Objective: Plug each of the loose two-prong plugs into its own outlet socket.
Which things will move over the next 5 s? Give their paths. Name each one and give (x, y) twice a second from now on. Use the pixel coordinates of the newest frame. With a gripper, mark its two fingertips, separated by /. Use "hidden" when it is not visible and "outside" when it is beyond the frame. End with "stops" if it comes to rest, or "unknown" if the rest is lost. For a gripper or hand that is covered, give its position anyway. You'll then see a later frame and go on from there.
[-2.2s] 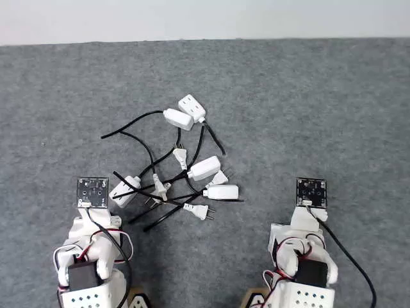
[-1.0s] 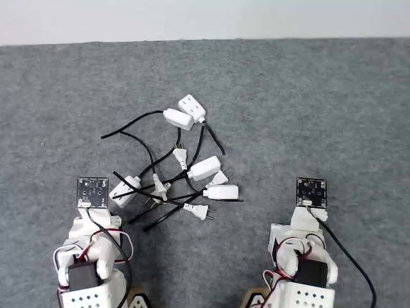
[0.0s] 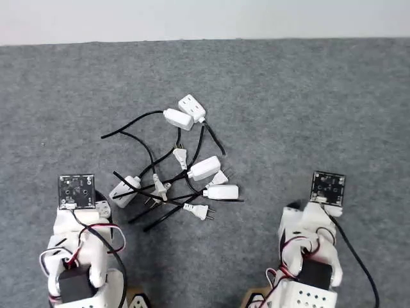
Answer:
white outlet socket with cord: (126, 191) (126, 191) (126, 191) (126, 191) (127, 195) (128, 200) (127, 199) (112, 175) (100, 160) (113, 189) (117, 199)
white two-prong plug with cord: (160, 187) (160, 187) (160, 186) (161, 186) (162, 187) (161, 188) (161, 188) (170, 184) (184, 178) stops
white outlet socket with cord: (204, 168) (204, 168) (204, 167) (204, 167) (203, 164) (200, 160) stops
left gripper: (88, 191)/(95, 191) (97, 184)/(112, 189) (109, 183)/(130, 192) (114, 185)/(136, 197) (117, 187)/(137, 201) (120, 192)/(137, 203) (119, 191)/(137, 201) (102, 169)/(124, 176) (89, 155)/(113, 157) (103, 184)/(124, 184) (105, 194)/(125, 195)
right gripper: (299, 201)/(304, 203) (305, 191)/(310, 193) (307, 193)/(312, 193) (307, 193)/(312, 194) (307, 193)/(312, 194) (307, 193)/(312, 194) (307, 193)/(312, 194) (307, 193)/(312, 194) (307, 193)/(312, 194) (307, 193)/(312, 194) (299, 195)/(305, 195)

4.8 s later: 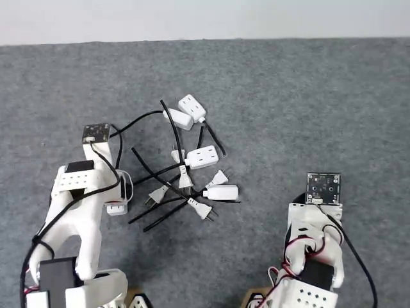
left gripper: (108, 193)/(127, 194) (101, 195)/(122, 196) (94, 198)/(116, 198) (86, 200)/(110, 200) (86, 198)/(110, 197) stops
right gripper: (307, 193)/(312, 194) (288, 198)/(293, 197) (269, 202)/(275, 200) (250, 207)/(256, 203) (222, 211)/(232, 203) (194, 216)/(207, 202) (190, 214)/(204, 200) (192, 214)/(204, 201) (193, 212)/(202, 201) (194, 209)/(202, 200) (194, 206)/(201, 197)

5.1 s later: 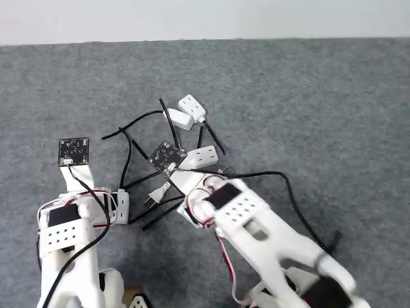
white two-prong plug with cord: (199, 202) (196, 190) (156, 191) hidden hidden hidden hidden hidden hidden (143, 202) (176, 211)
left gripper: (86, 197)/(111, 195) (88, 187)/(111, 188) (103, 183)/(123, 194) (105, 194)/(120, 209) (72, 191)/(92, 193) (45, 188)/(68, 180) (42, 183)/(65, 175) (40, 180)/(63, 172) stops
right gripper: (193, 206)/(201, 197) (191, 194)/(199, 184) (149, 195)/(157, 186) (142, 196)/(150, 187) (128, 193)/(136, 184) (116, 191)/(123, 183) (108, 197)/(116, 188) (104, 199)/(112, 190) (112, 199)/(119, 190) (137, 206)/(145, 197) (170, 213)/(179, 206)

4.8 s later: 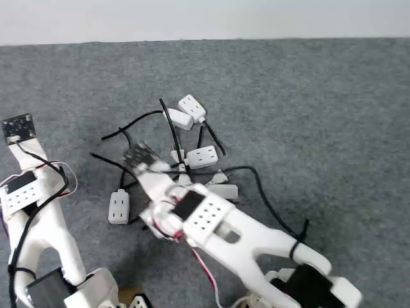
white two-prong plug with cord: (165, 210) (192, 211) (192, 211) (191, 210) (190, 207) (189, 199) (170, 188) (154, 185) (145, 187) (134, 186) (125, 185)
left gripper: (42, 179)/(65, 172) (44, 178)/(67, 171) (44, 178)/(67, 171) (44, 178)/(67, 171) (45, 177)/(68, 171) (49, 176)/(72, 171) (78, 177)/(99, 181) (107, 184)/(124, 199) (98, 185)/(115, 197) (71, 180)/(92, 183) (50, 176)/(73, 171)
right gripper: (160, 214)/(168, 205) (185, 212)/(195, 206) (183, 215)/(197, 205) (184, 213)/(195, 204) (184, 208)/(193, 201) (183, 201)/(192, 194) (164, 190)/(173, 183) (148, 189)/(157, 180) (139, 188)/(149, 181) (127, 185)/(138, 179) (118, 182)/(129, 178)

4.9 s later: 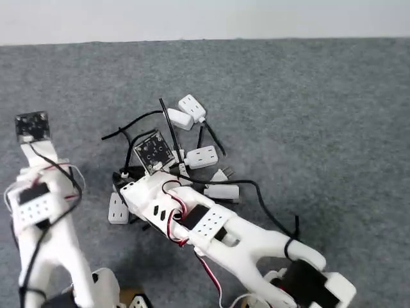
white outlet socket with cord: (119, 206) (119, 206) (119, 206) (119, 206) (120, 207) (120, 207) (121, 209) (124, 211) (125, 212) hidden (132, 213)
white two-prong plug with cord: (125, 185) (124, 187) (124, 189) (123, 191) (122, 193) hidden hidden (122, 206) (124, 208) stops
white outlet socket with cord: (222, 192) (222, 192) (222, 192) (222, 192) (222, 192) (222, 192) (222, 192) (224, 190) (225, 190) (230, 188) (231, 188)
left gripper: (50, 176)/(73, 172) (48, 174)/(71, 169) (47, 172)/(69, 167) (45, 169)/(67, 164) (45, 169)/(67, 164) (41, 171)/(63, 165) (38, 173)/(60, 166) stops
right gripper: (118, 182)/(129, 178) (117, 184)/(129, 180) (117, 185)/(128, 182) (116, 187)/(127, 184) (115, 191)/(127, 187) (112, 198)/(123, 192) (111, 204)/(120, 196) (117, 209)/(125, 200) (120, 211)/(126, 201) stops

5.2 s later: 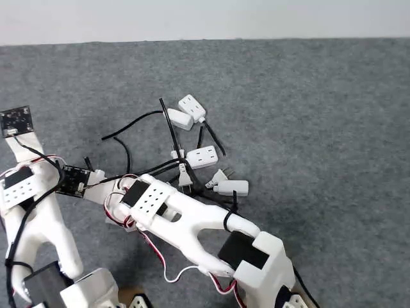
white outlet socket with cord: (132, 213) (135, 213) (136, 214) (136, 214) (145, 214) (145, 214) (145, 217) stops
white two-prong plug with cord: (126, 209) (127, 209) (129, 204) (129, 205) (135, 208) (133, 207) stops
white outlet socket with cord: (231, 188) (234, 187) (235, 187) (235, 187) (245, 185) stops
right gripper: (122, 213)/(127, 203) (123, 213)/(129, 203) (125, 208)/(131, 198) (124, 209)/(131, 199) (130, 211)/(136, 201) (127, 209)/(137, 202) stops

